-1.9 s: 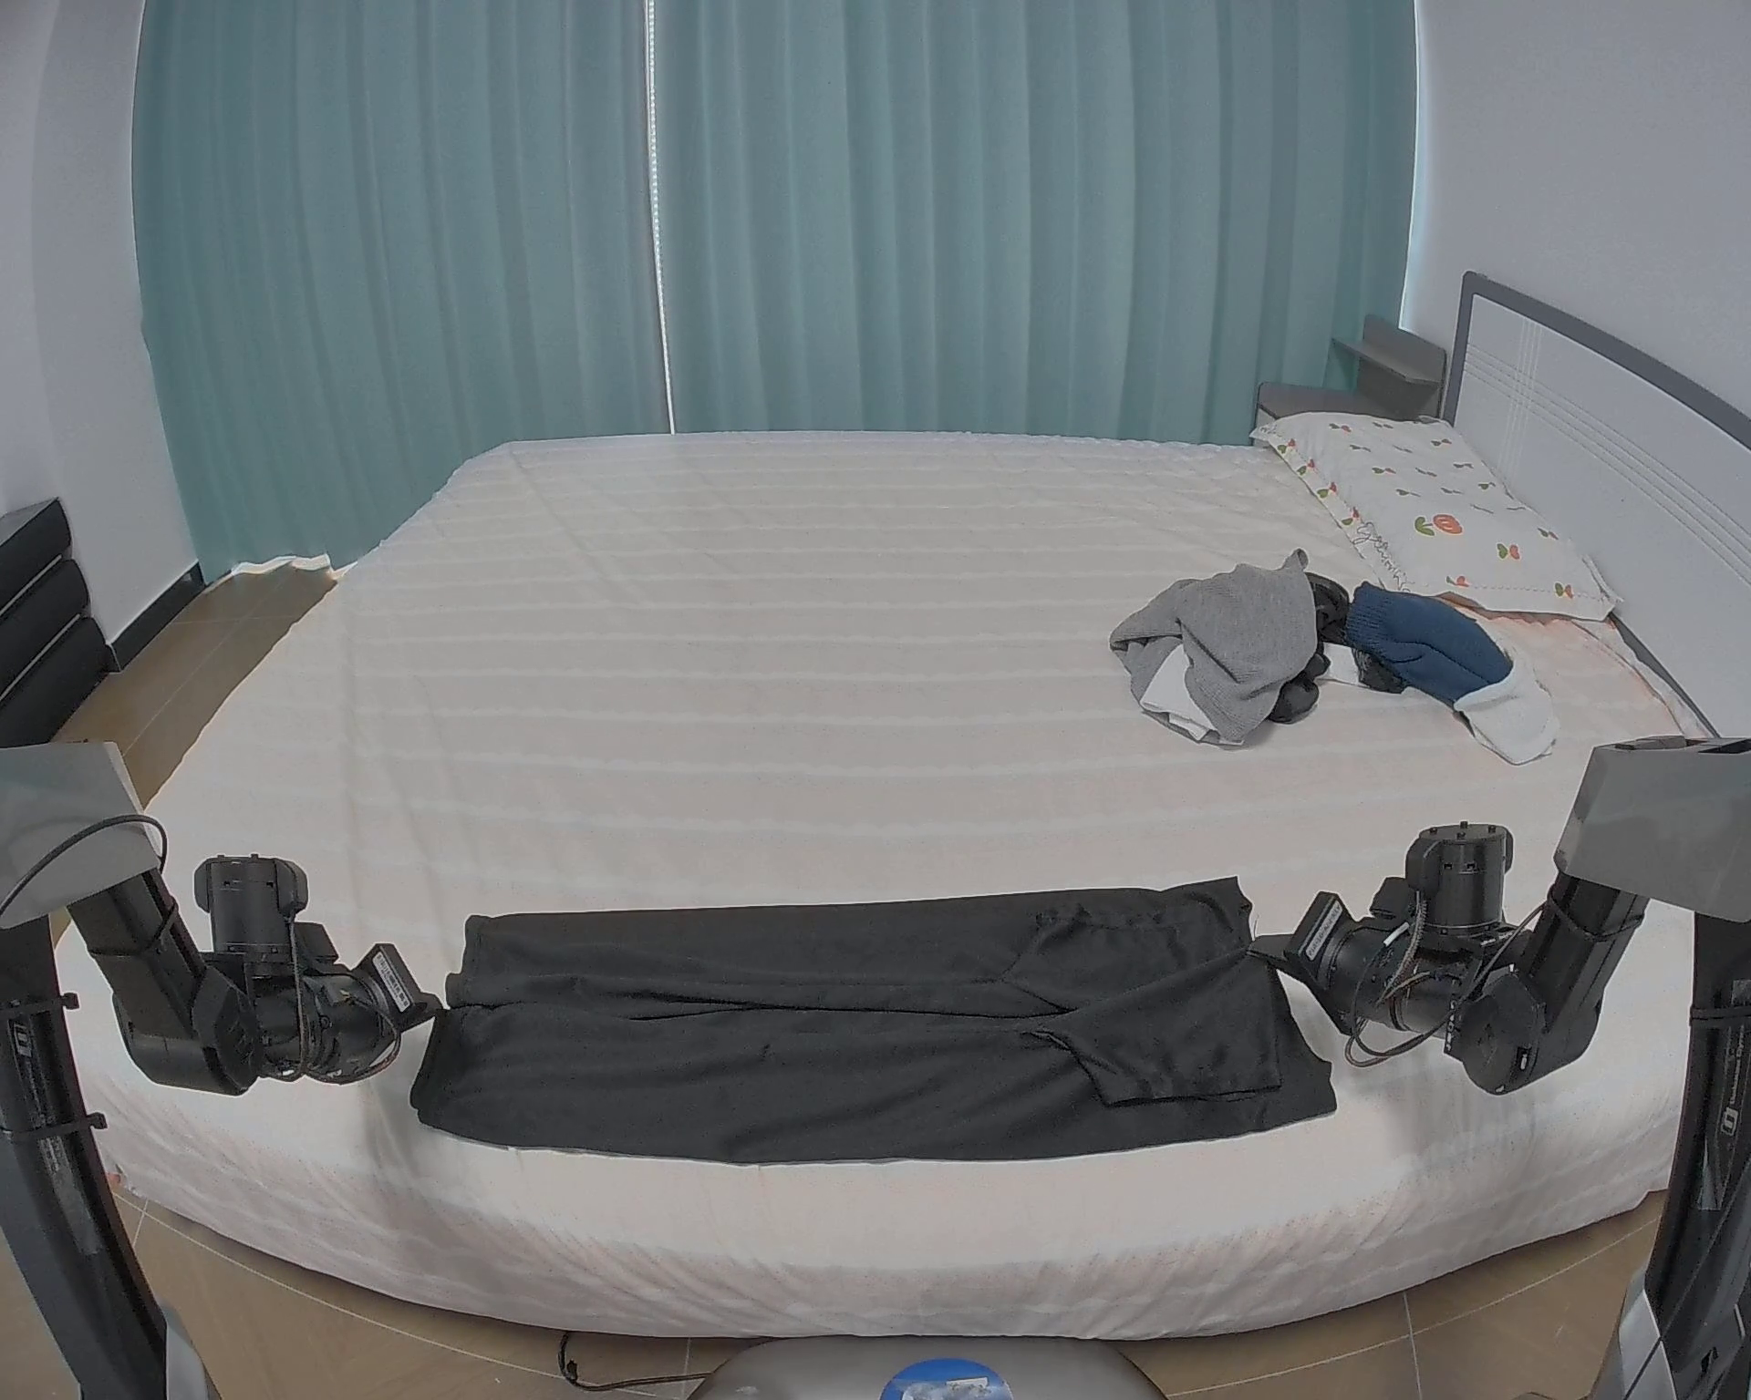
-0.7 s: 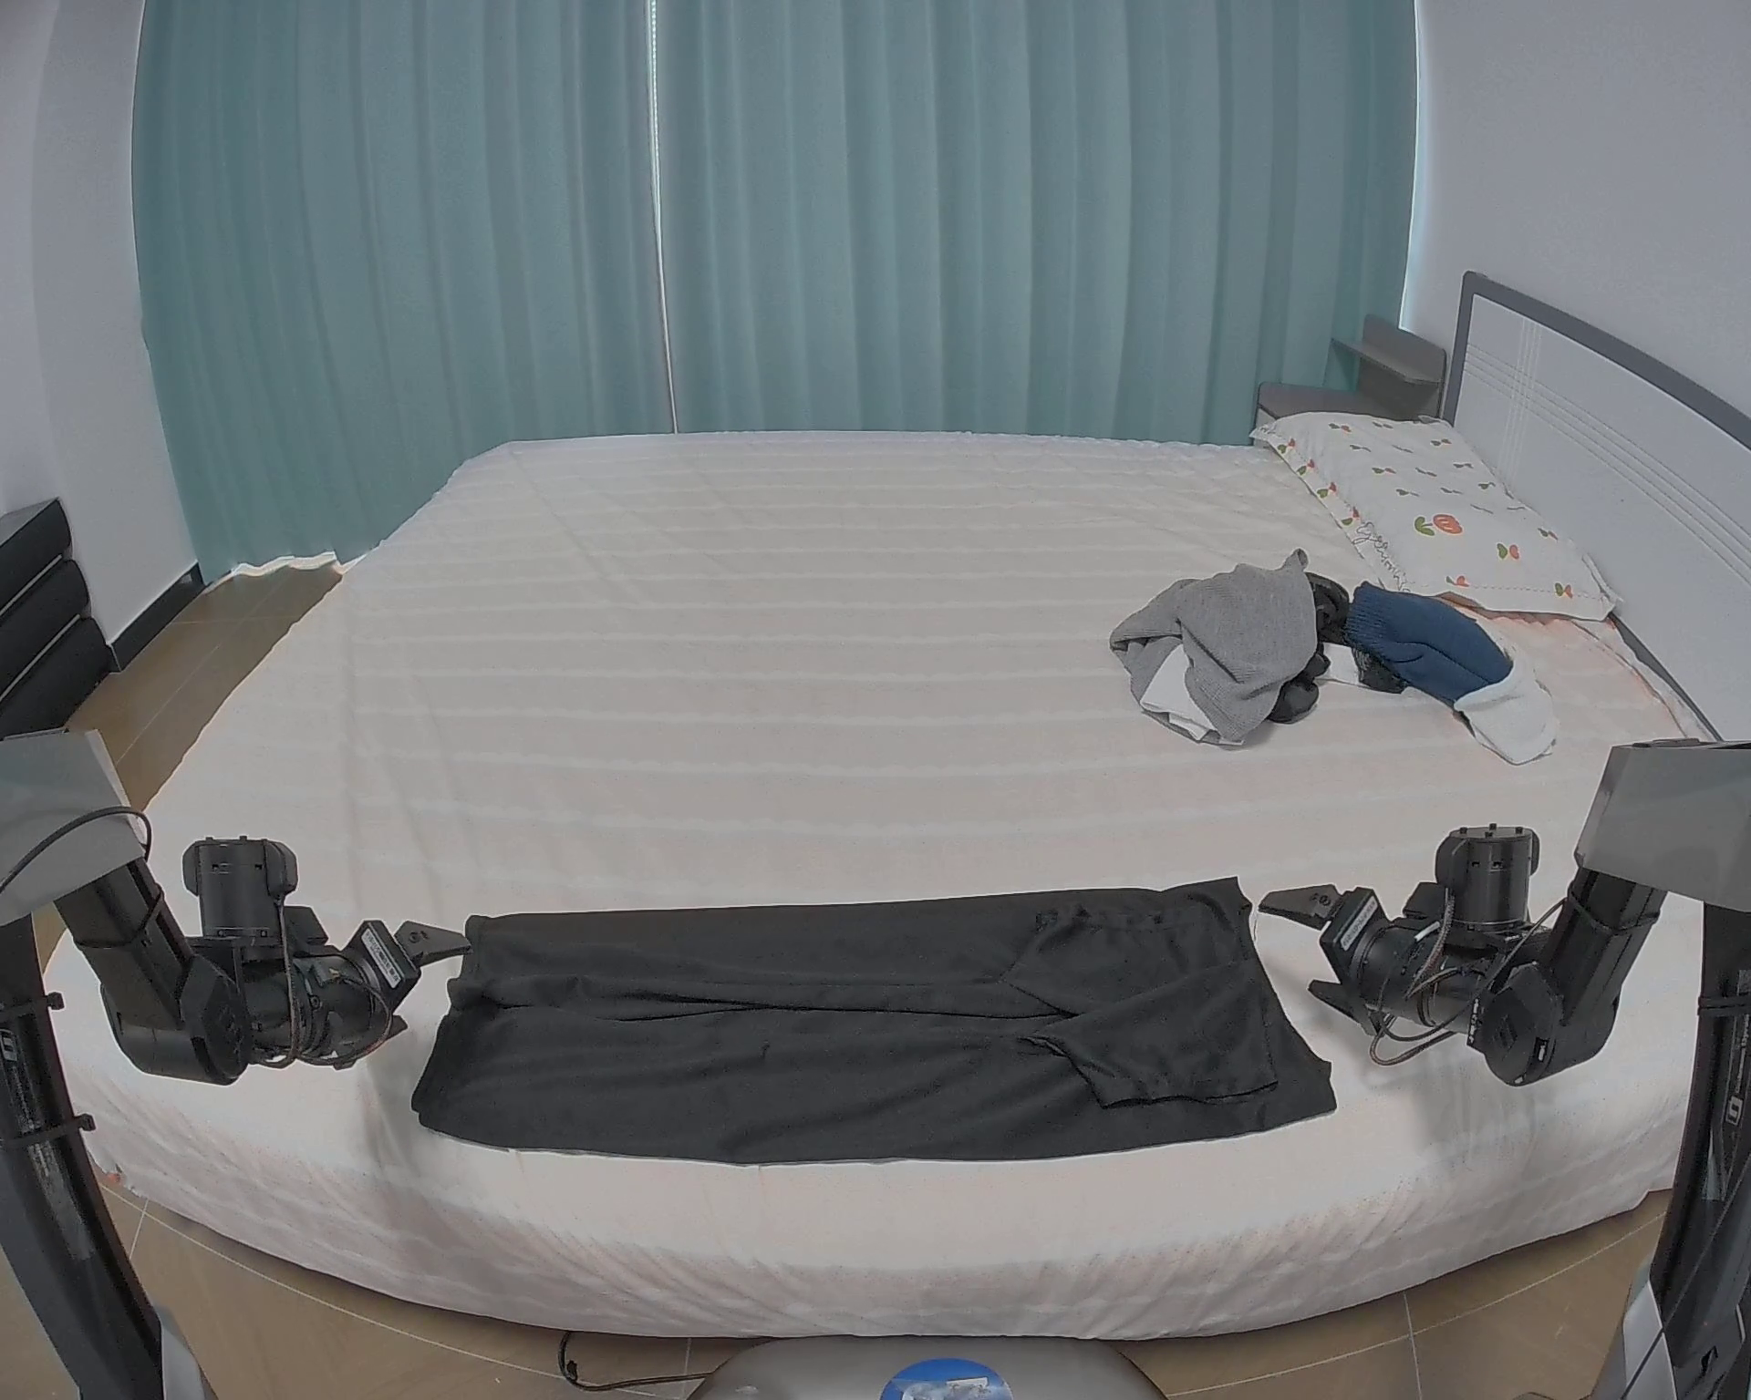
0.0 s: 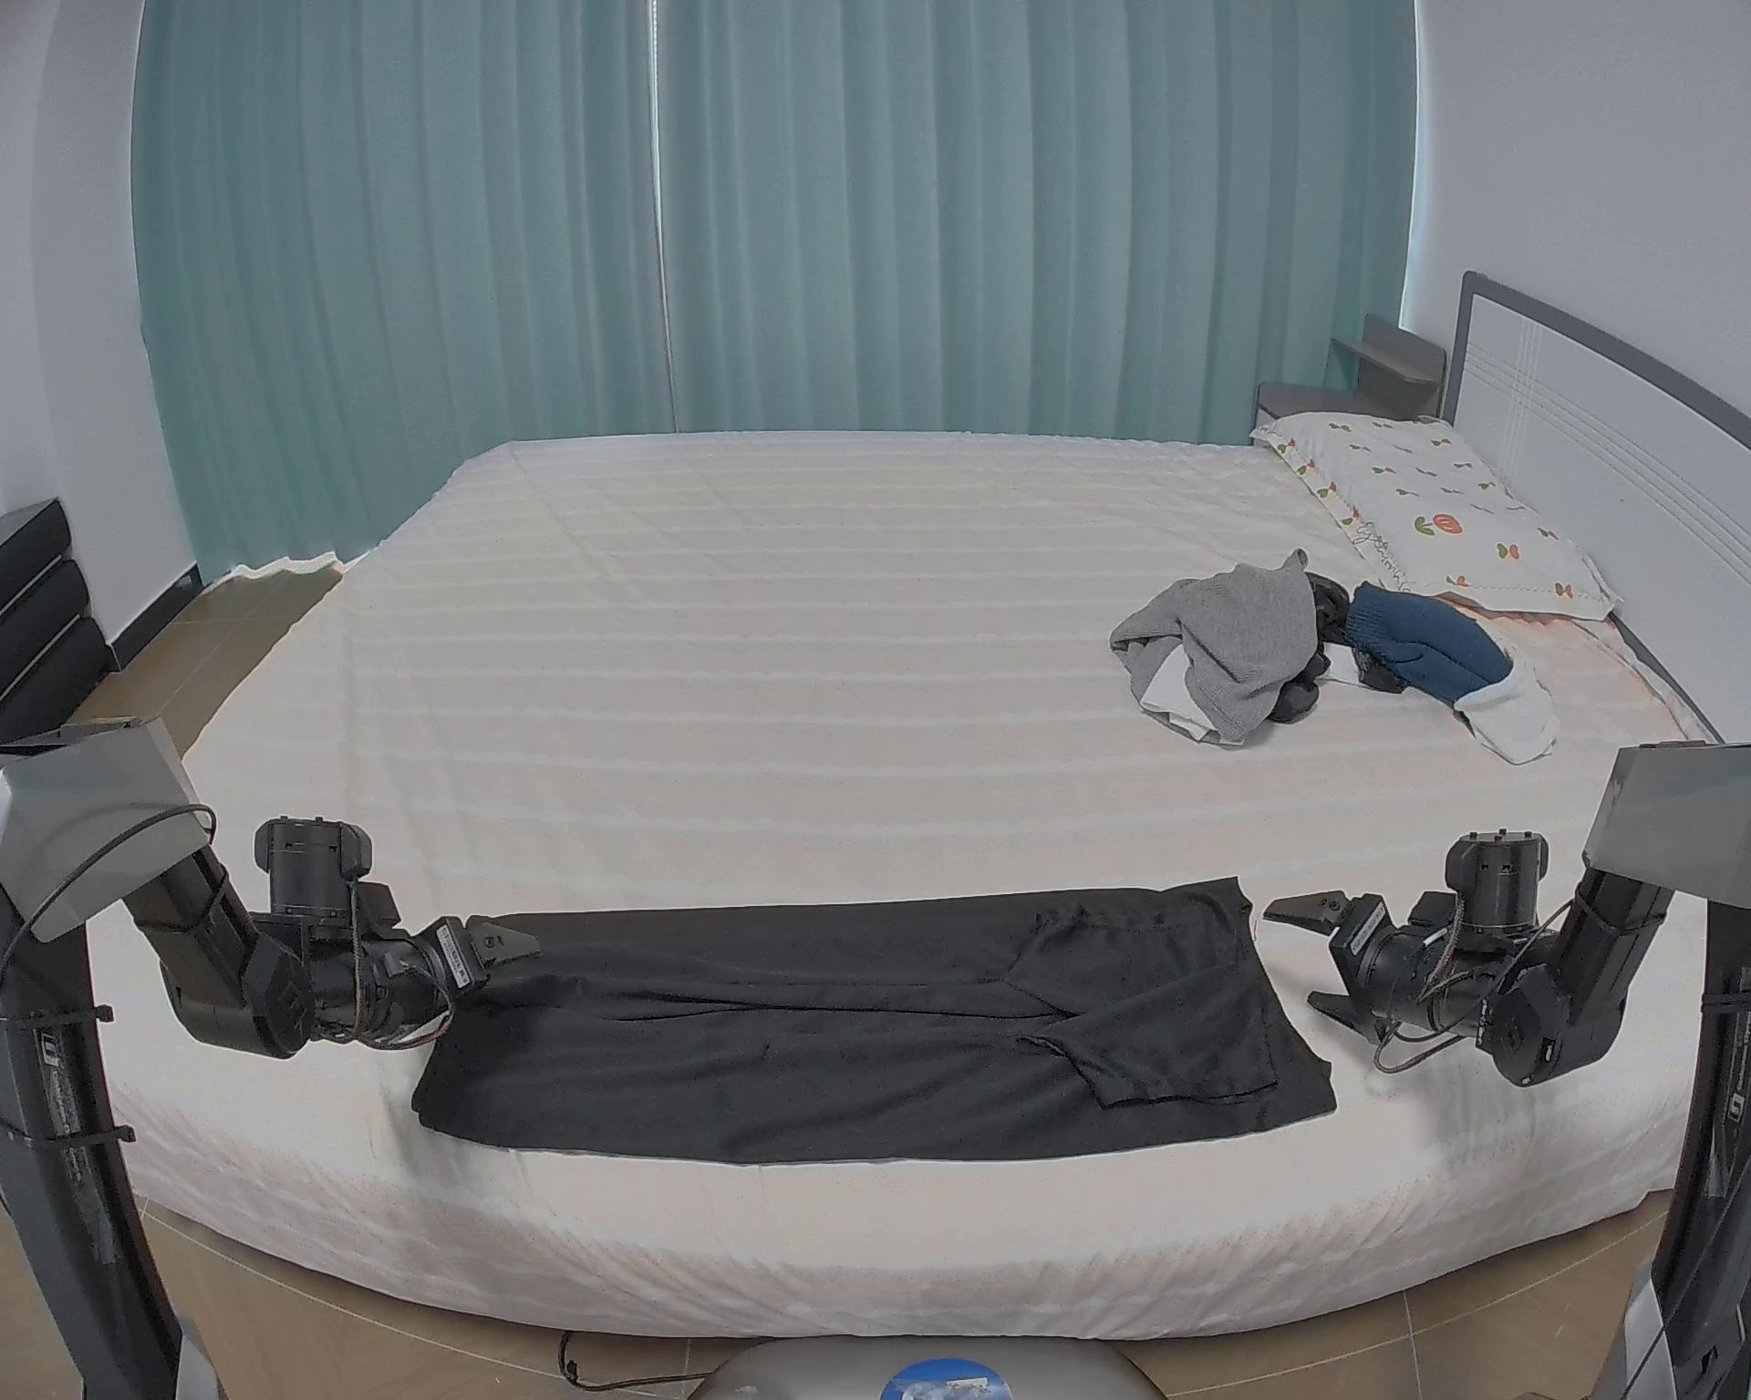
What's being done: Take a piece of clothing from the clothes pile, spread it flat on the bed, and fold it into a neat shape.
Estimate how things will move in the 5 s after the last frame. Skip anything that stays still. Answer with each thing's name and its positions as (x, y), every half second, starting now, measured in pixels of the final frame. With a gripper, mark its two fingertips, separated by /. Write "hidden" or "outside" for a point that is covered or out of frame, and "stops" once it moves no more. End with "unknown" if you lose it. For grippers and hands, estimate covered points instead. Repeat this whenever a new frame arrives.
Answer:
black shirt: (881, 1028) (881, 1028) (881, 1028) (878, 1010) (871, 994) (851, 989) (818, 987) (761, 987) (711, 991) (674, 997) (651, 1001)
robot's left gripper: (450, 1000)/(533, 952) (462, 1021)/(540, 986) (487, 996)/(493, 993) (480, 983)/(487, 980) (482, 957)/(488, 954) (492, 925)/(499, 922) (520, 899)/(527, 895) (615, 870)/(623, 865) (696, 874)/(704, 869) (716, 937)/(804, 890) (683, 912)/(786, 830)

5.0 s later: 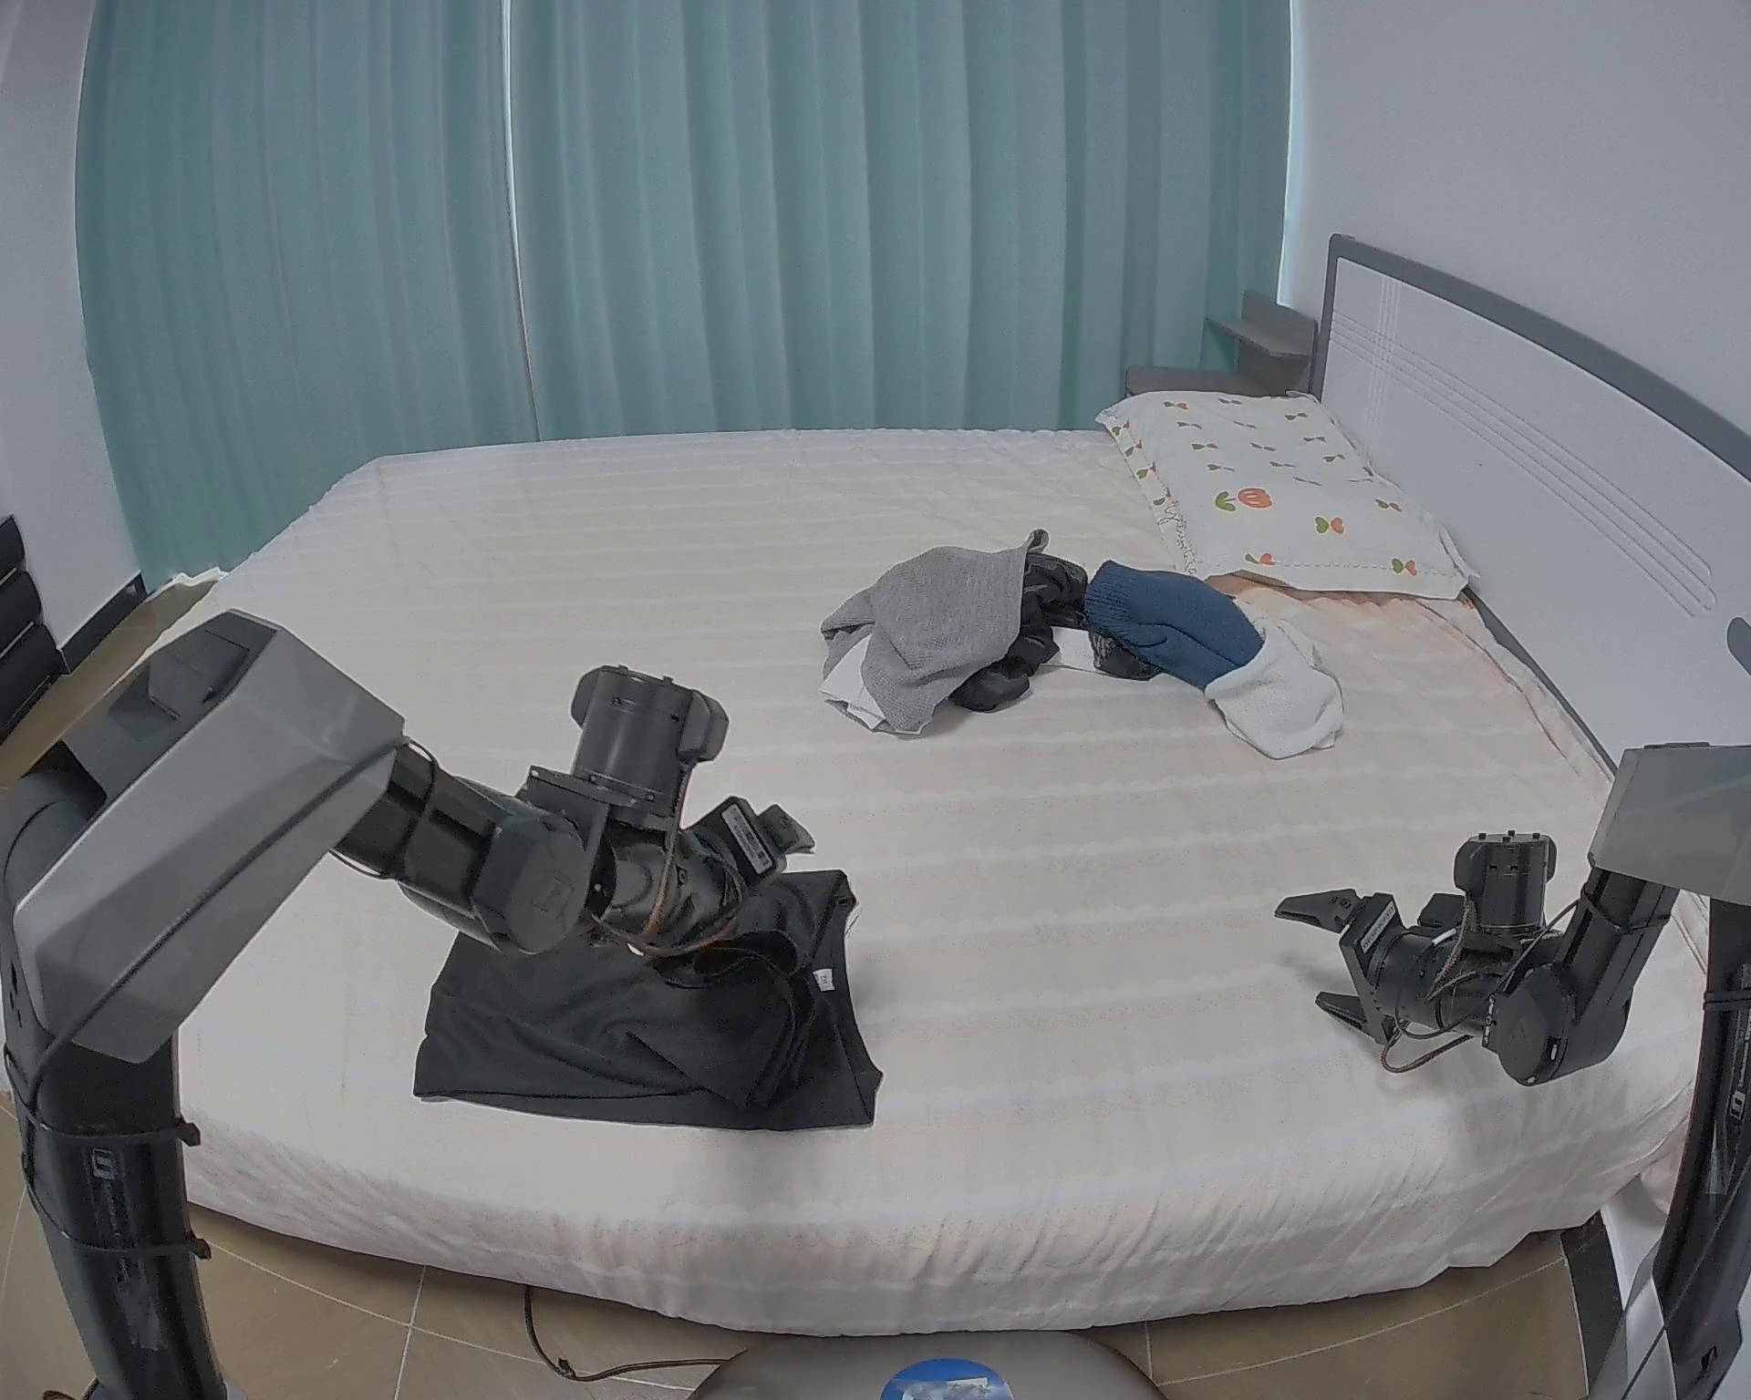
black shirt: (651, 1001) (646, 998) (700, 1001) (823, 1004) (949, 1004) (966, 1017) (966, 1017) (946, 1017) (885, 1020) (837, 1027) (837, 1031)
robot's left gripper: (683, 912)/(786, 830) (600, 911)/(672, 803) (531, 941)/(571, 824) (523, 966)/(563, 852) (527, 970)/(569, 858) (528, 972)/(571, 861) (528, 971)/(570, 860) (557, 972)/(602, 860) (564, 960)/(619, 856) (595, 952)/(671, 871) (644, 918)/(648, 914)
robot's right gripper: (1285, 898)/(1323, 985) (1256, 896)/(1300, 982) (1099, 908)/(1173, 988) (913, 896)/(1013, 972) (874, 934)/(983, 990) (941, 899)/(1048, 936) (1049, 837)/(1143, 886) (1073, 816)/(1164, 872) (1055, 823)/(1142, 883) (989, 834)/(1082, 890) (966, 840)/(1060, 894)

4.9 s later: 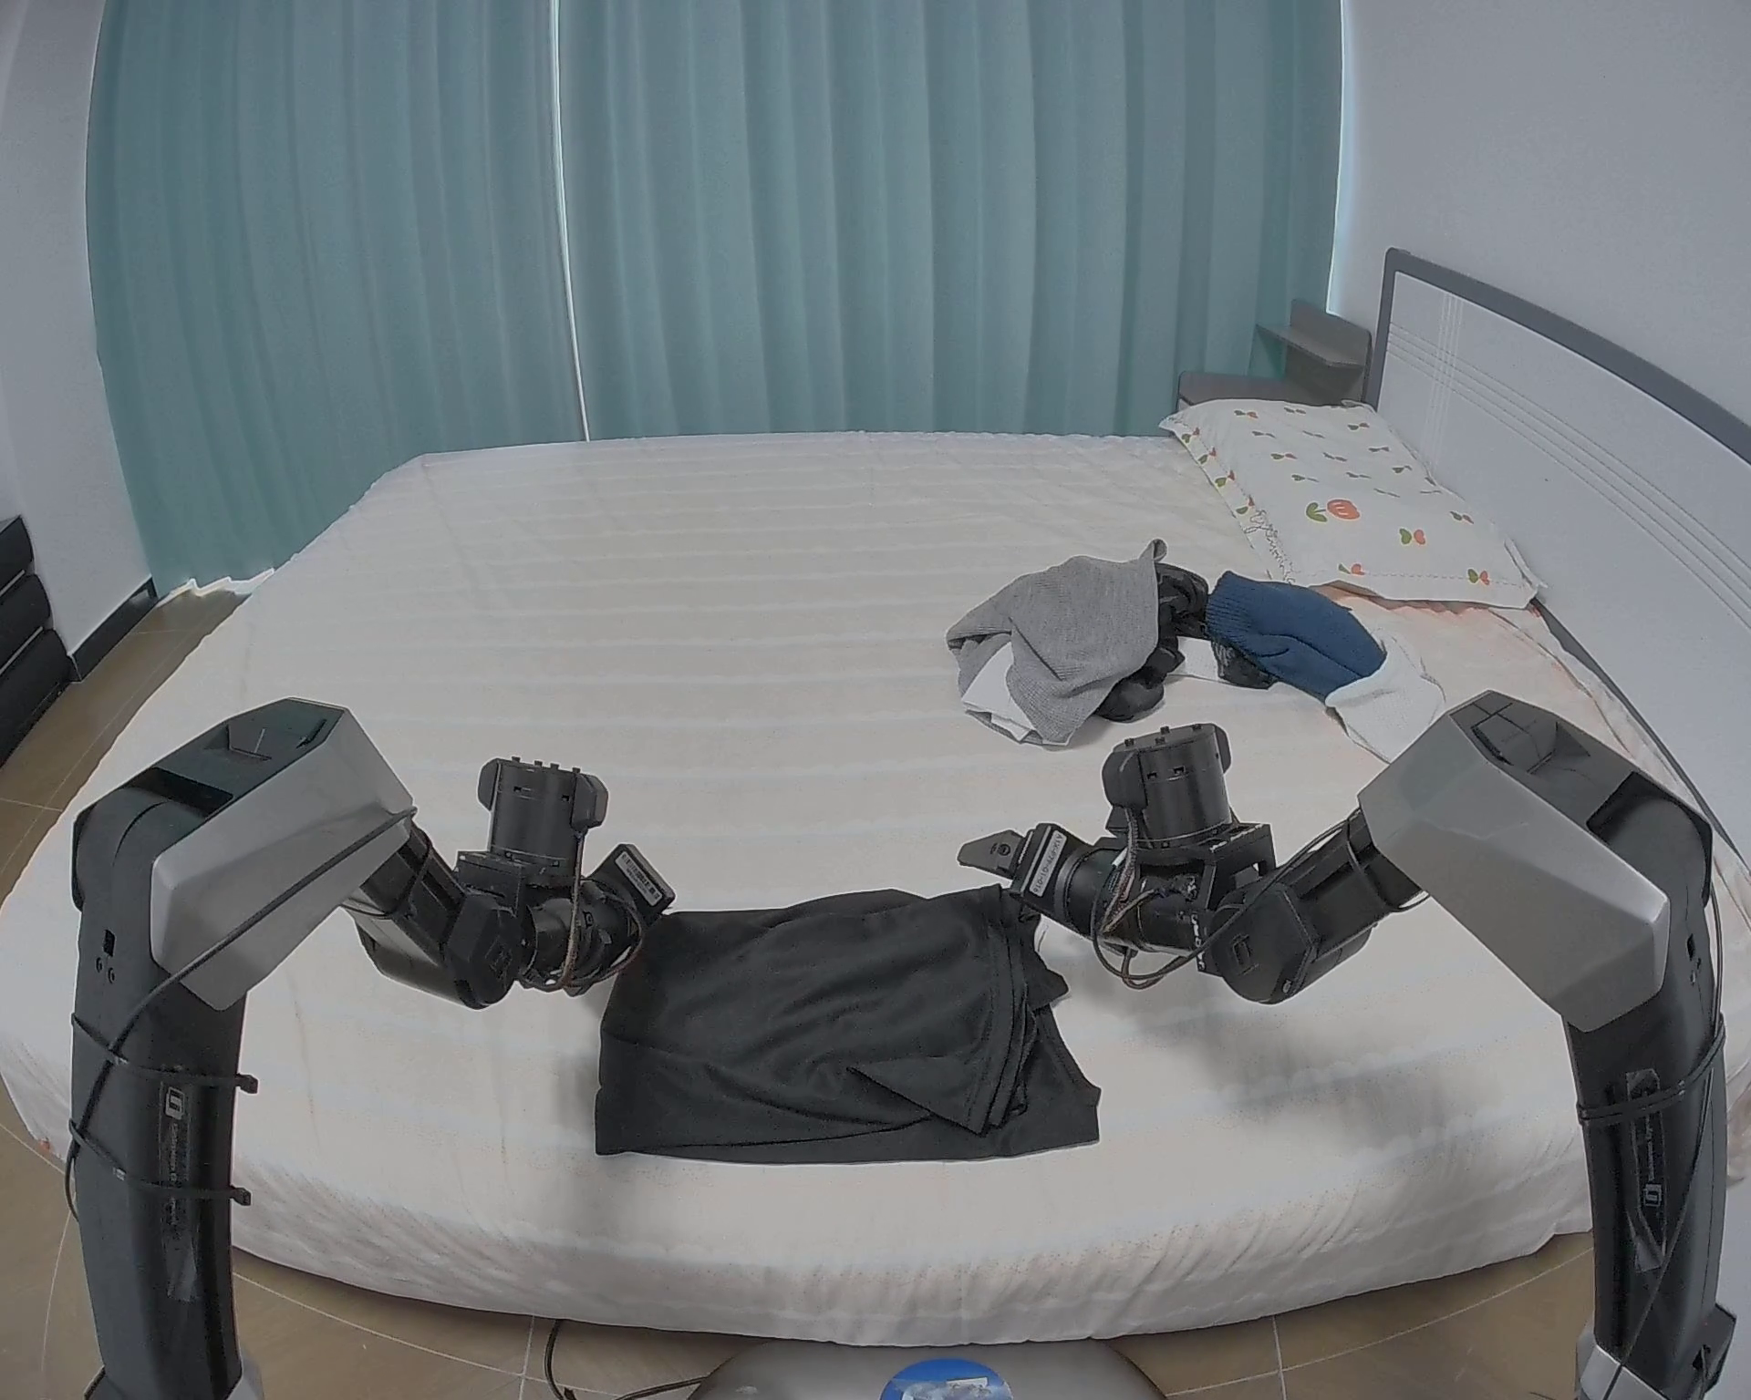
robot's left gripper: (643, 921)/(655, 909) (631, 930)/(635, 925) (624, 931)/(629, 927) (624, 935)/(629, 931) (621, 943)/(633, 931) (589, 980)/(666, 900) (575, 996)/(646, 911) stops
robot's right gripper: (971, 839)/(1065, 894) (933, 851)/(1030, 897) (934, 857)/(1019, 893) (1013, 860)/(1018, 862) (1021, 853)/(1027, 856) (987, 888)/(1087, 925) (984, 1048)/(1093, 1065) (912, 1031)/(1025, 1044) (918, 1059)/(1029, 1071) (929, 1076)/(1040, 1087) (1005, 1098)/(1011, 1098)

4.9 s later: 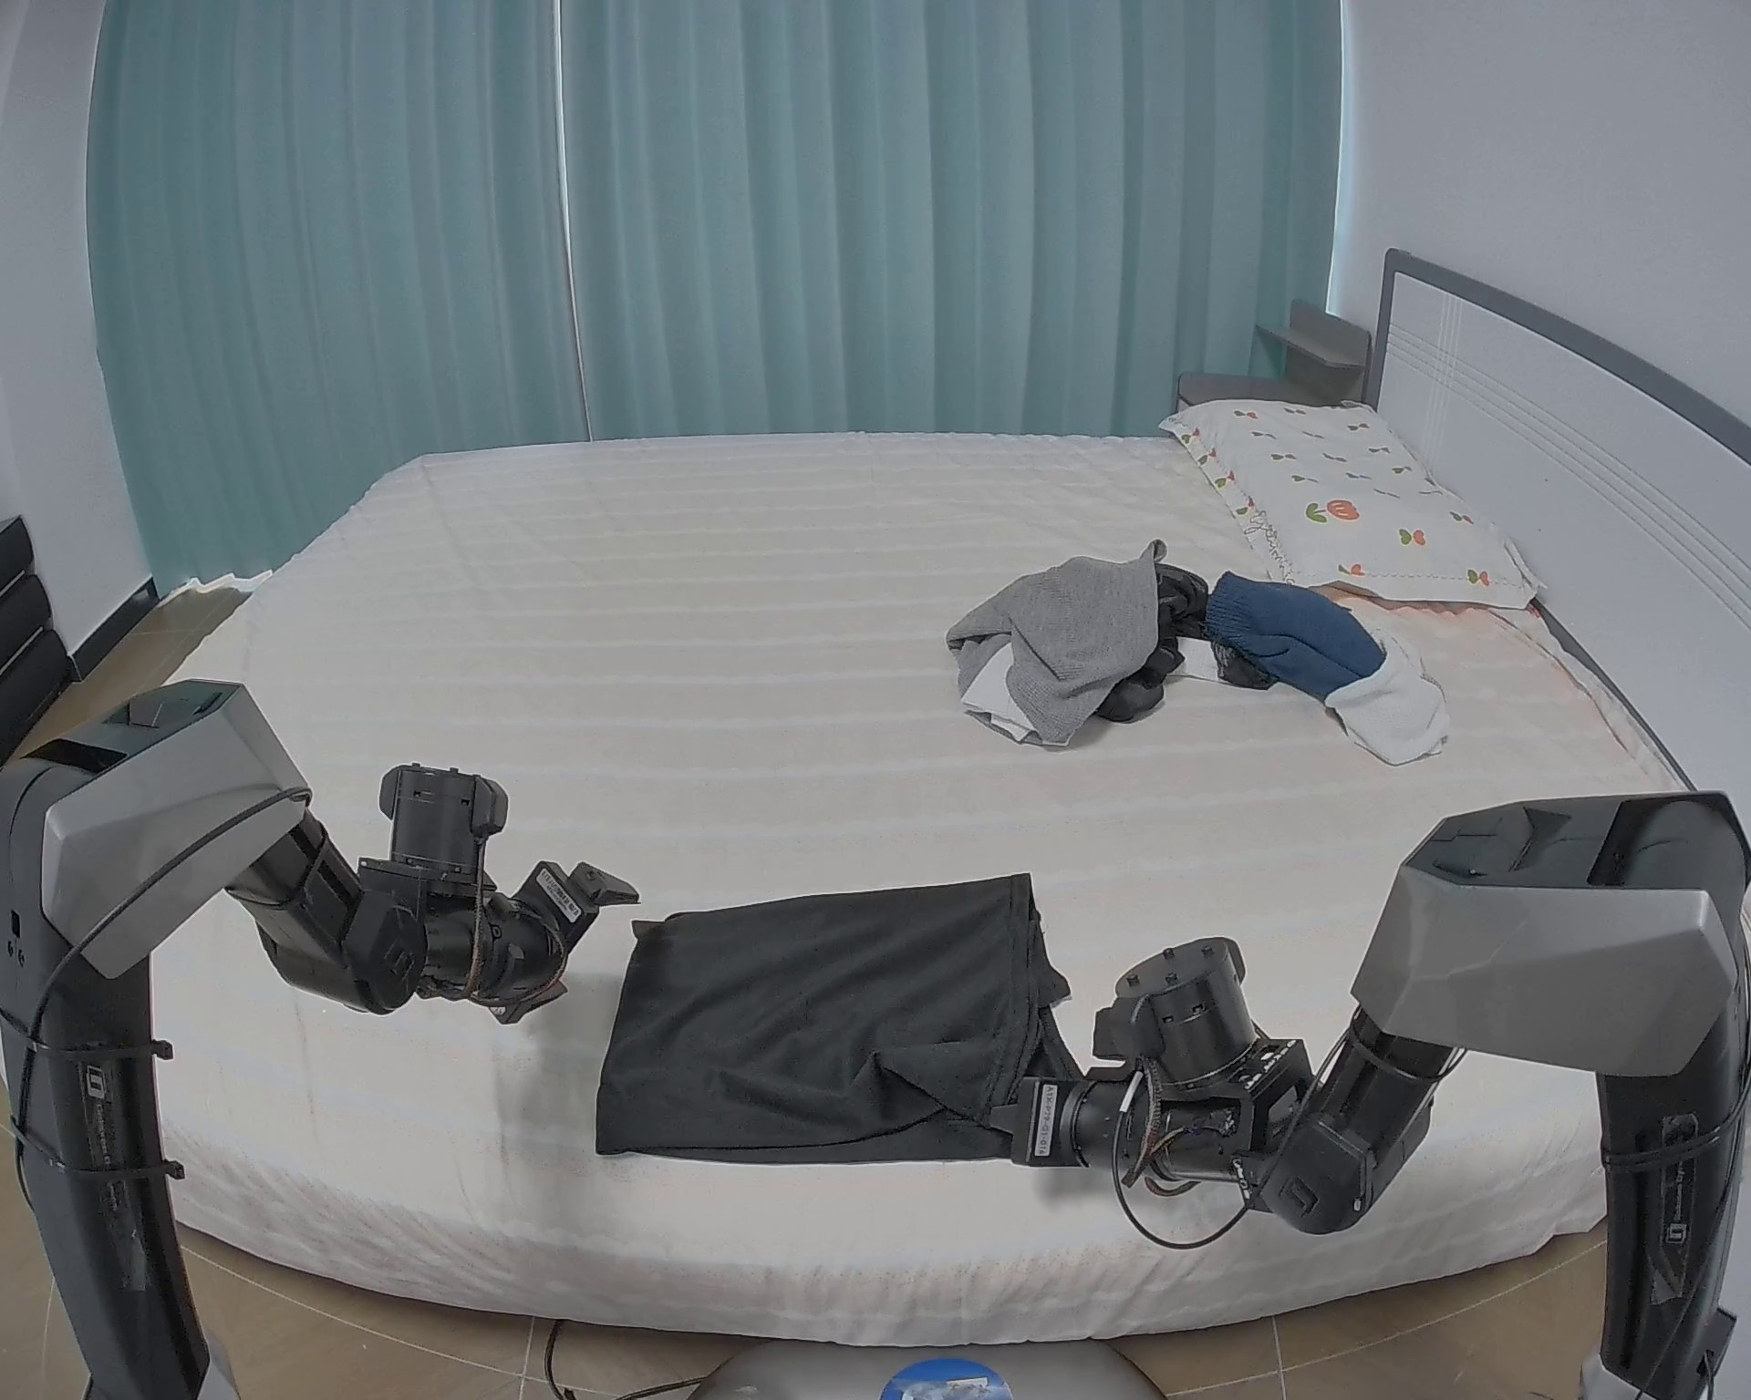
robot's left gripper: (564, 987)/(633, 899) (564, 988)/(633, 900) (565, 987)/(634, 899) (568, 986)/(637, 898) (568, 988)/(638, 901) (569, 989)/(638, 902) (569, 990)/(639, 903) (606, 953)/(679, 869) (658, 916)/(673, 902) (644, 909)/(649, 905) (643, 908)/(647, 904)
robot's right gripper: (1000, 1098)/(1006, 1099) (1060, 1105)/(1066, 1105) (1092, 1113)/(1098, 1113) (1029, 1001)/(1133, 1009) (972, 875)/(1069, 909) (1017, 869)/(1034, 875) (1053, 850)/(1058, 852) (1027, 845)/(1072, 867) (1031, 931)/(1125, 971) (1028, 1052)/(1130, 1071) (1085, 1083)/(1091, 1084)

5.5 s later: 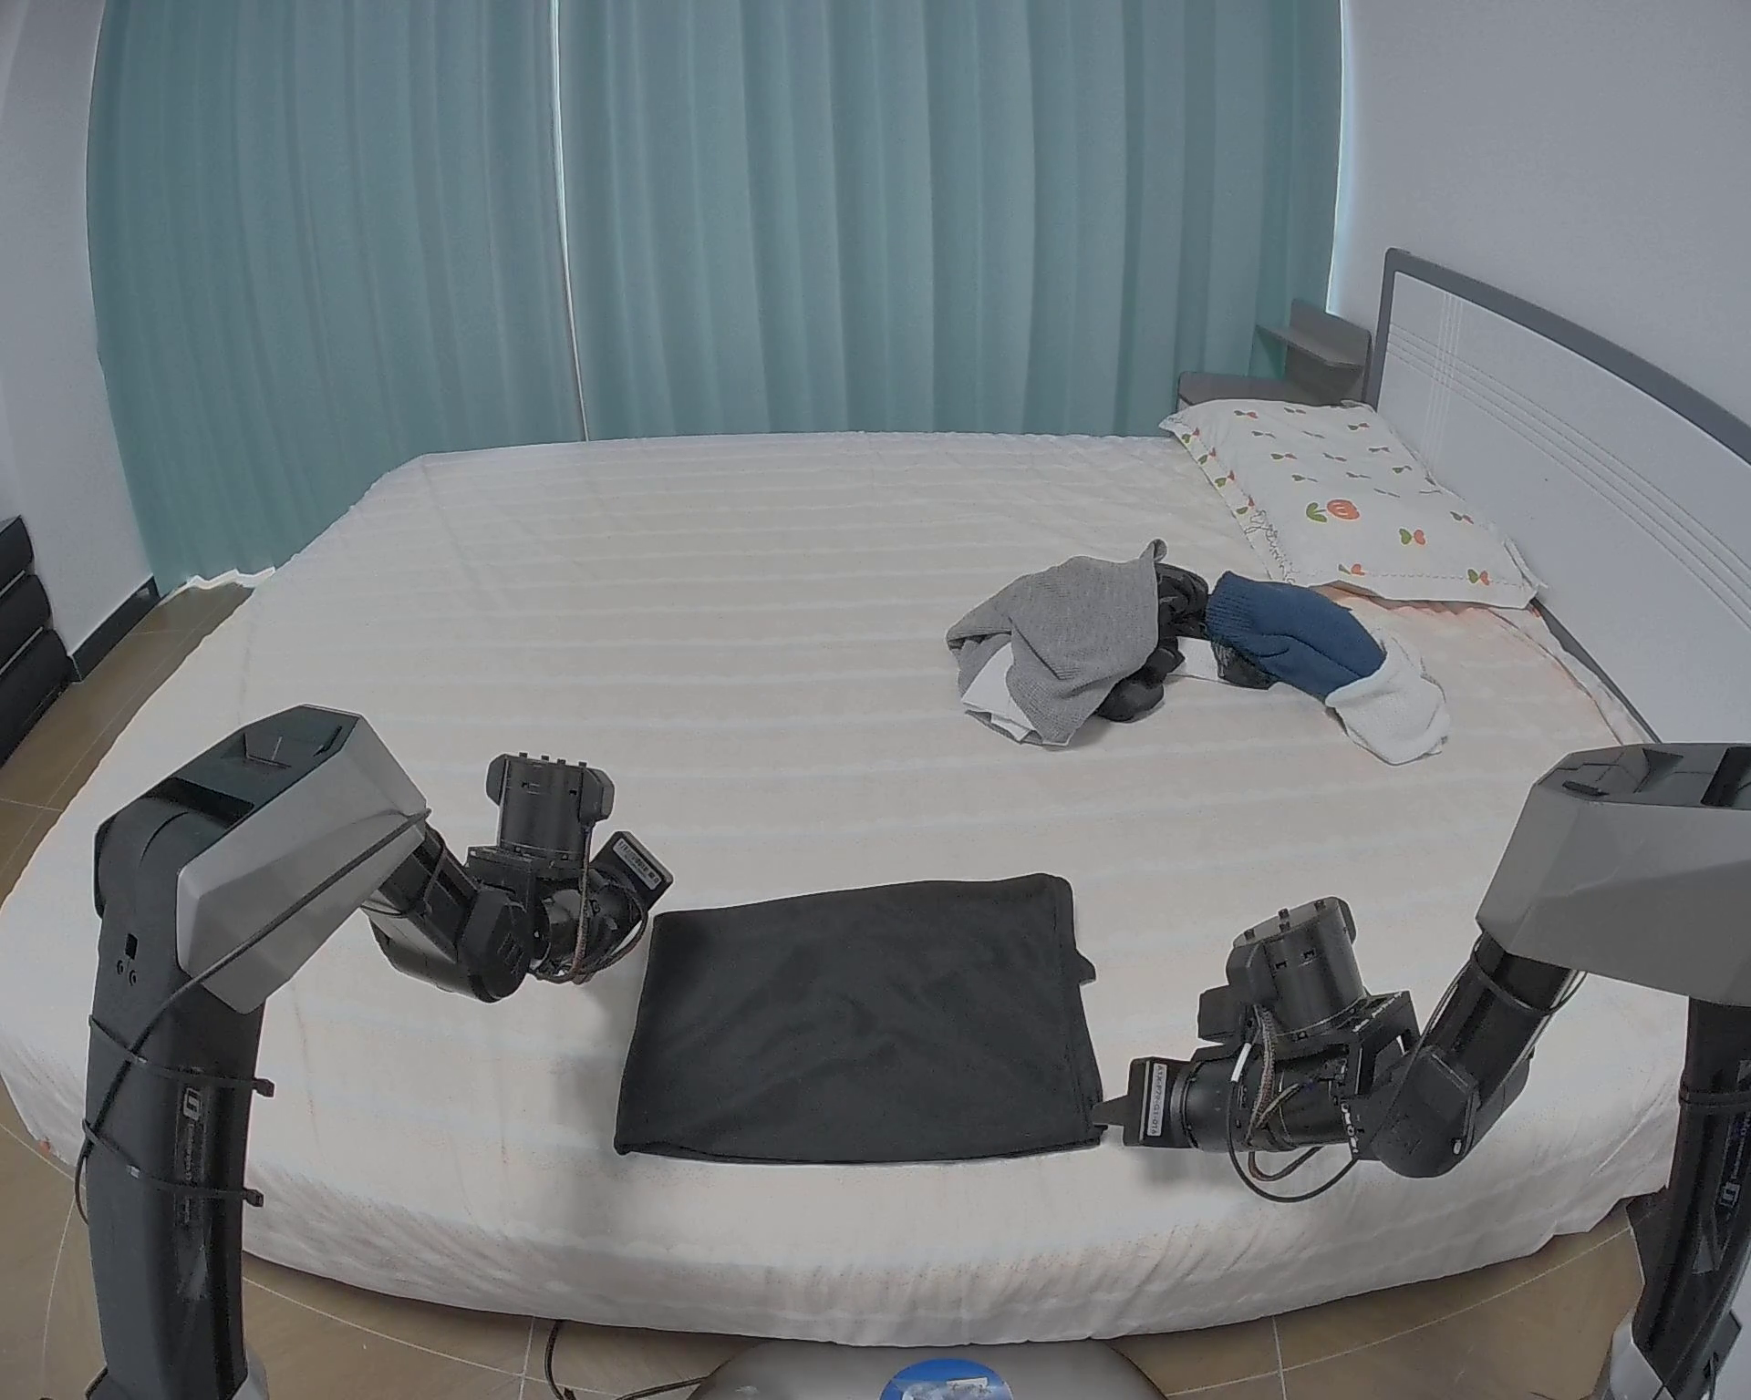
robot's left gripper: (644, 899)/(648, 894) (641, 889)/(645, 884) (635, 897)/(638, 892) (630, 896)/(634, 891) (634, 898)/(637, 893) (612, 935)/(662, 858) (621, 995)/(710, 938) (634, 1018)/(726, 972) (677, 997)/(683, 994) (669, 996)/(674, 993) (657, 978)/(662, 975)
robot's right gripper: (1095, 1102)/(1109, 1103) (1027, 998)/(1130, 1018) (1003, 845)/(1093, 901) (1046, 870)/(1057, 878) (1051, 868)/(1072, 884) (1060, 863)/(1141, 928) (1175, 909)/(1235, 981) (1204, 959)/(1257, 1036) stops

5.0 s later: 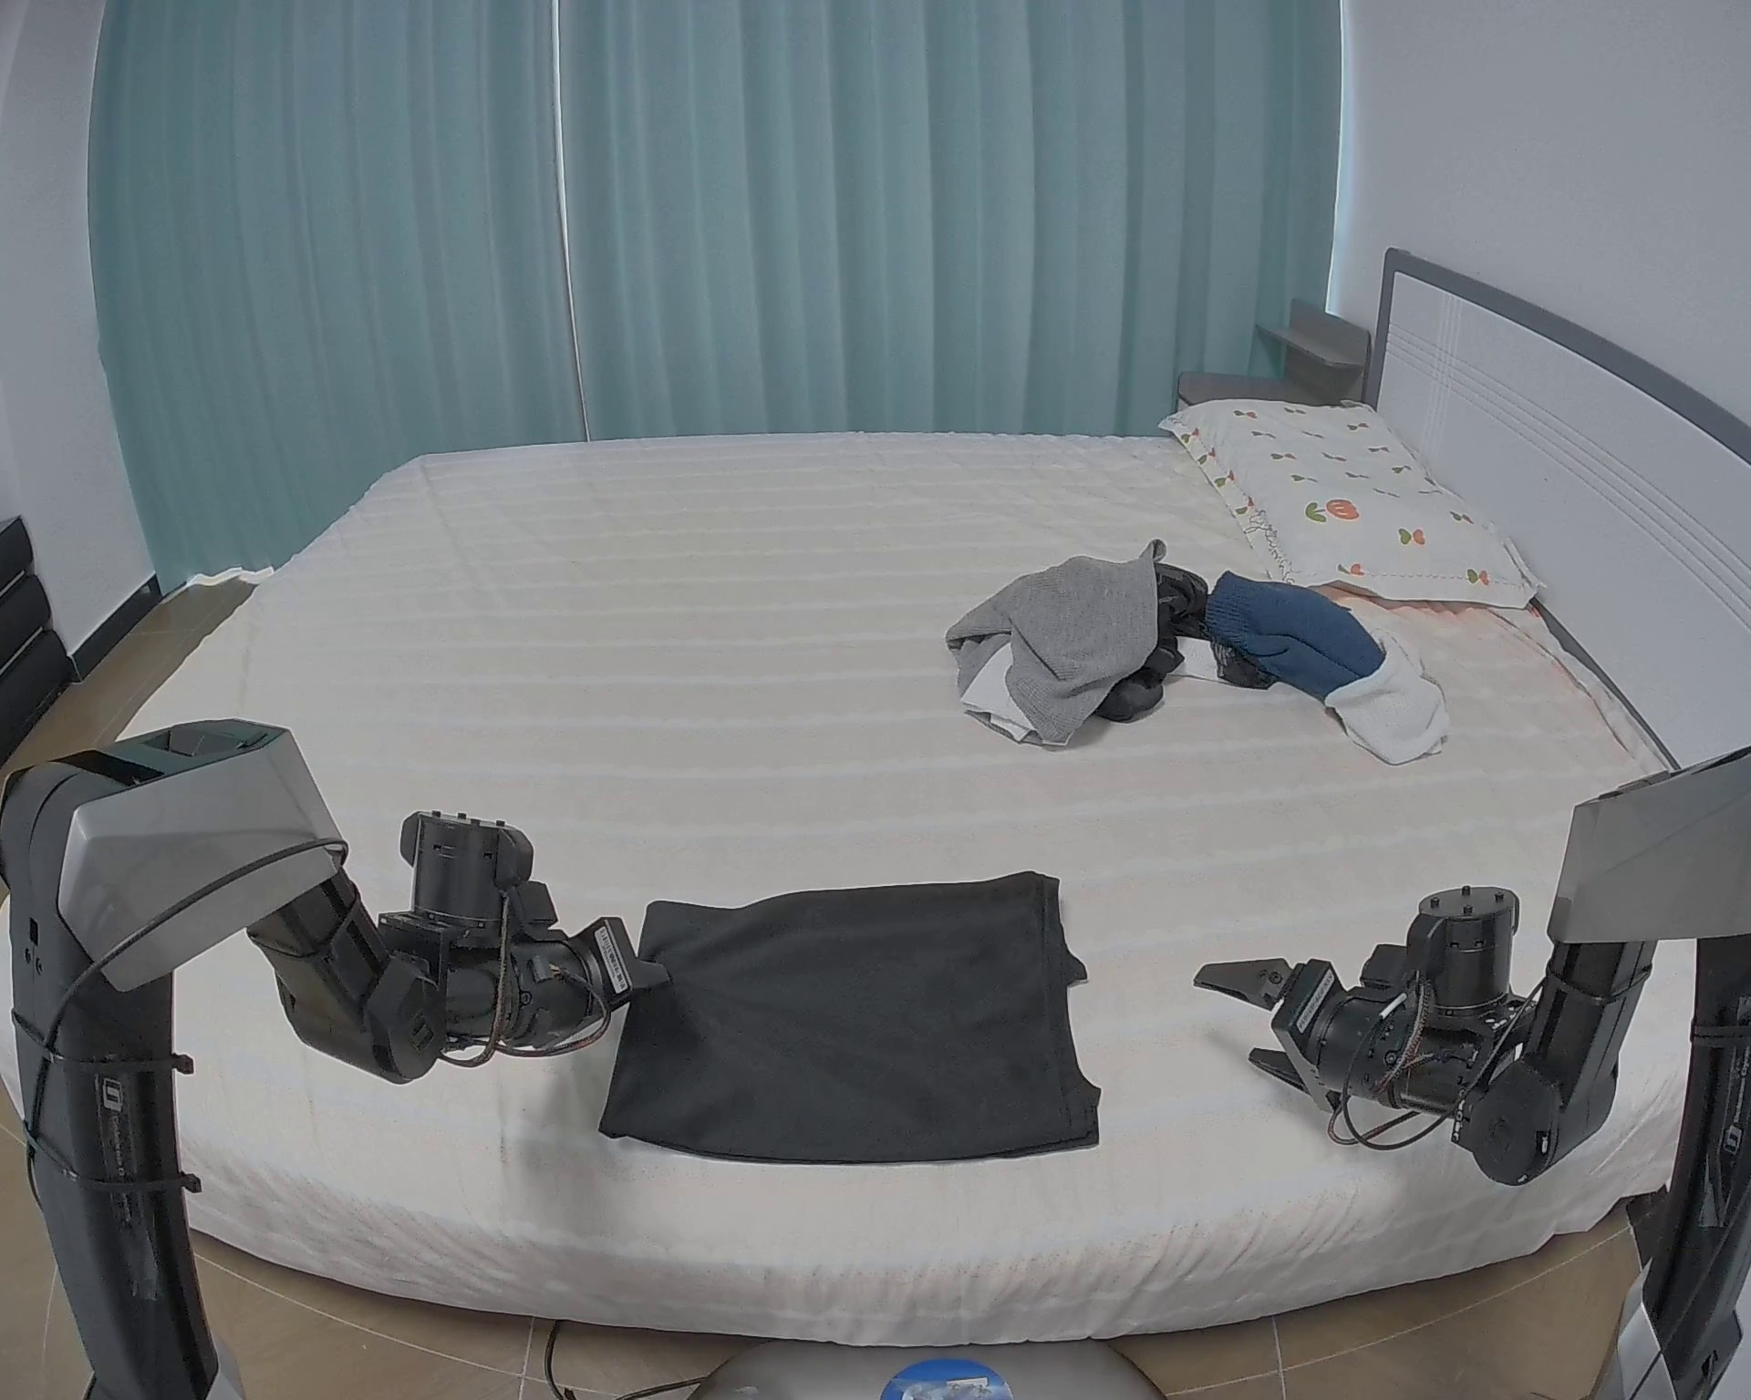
black shirt: (851, 1023) (865, 1023) (852, 1030) (839, 1038) (829, 1045) (829, 1048) (829, 1051) (833, 1057) (848, 1075) stops
robot's left gripper: (657, 978)/(662, 975) (649, 977)/(655, 973) (623, 977)/(628, 974) (614, 977)/(619, 974) (613, 982)/(618, 978) (609, 986)/(614, 982) (605, 992)/(610, 989) (609, 1002)/(615, 998) (576, 1040)/(665, 982) (499, 972)/(582, 898) (291, 808)/(381, 717)
robot's right gripper: (1206, 963)/(1256, 1041) (1203, 966)/(1254, 1043) (1201, 971)/(1252, 1048) (1200, 974)/(1252, 1051) (1199, 976)/(1251, 1052) (1199, 976)/(1251, 1052) (1200, 975)/(1252, 1052) (1201, 975)/(1253, 1052) (1201, 976)/(1254, 1052) (1211, 1009)/(1288, 1054) (1396, 917)/(1484, 924)

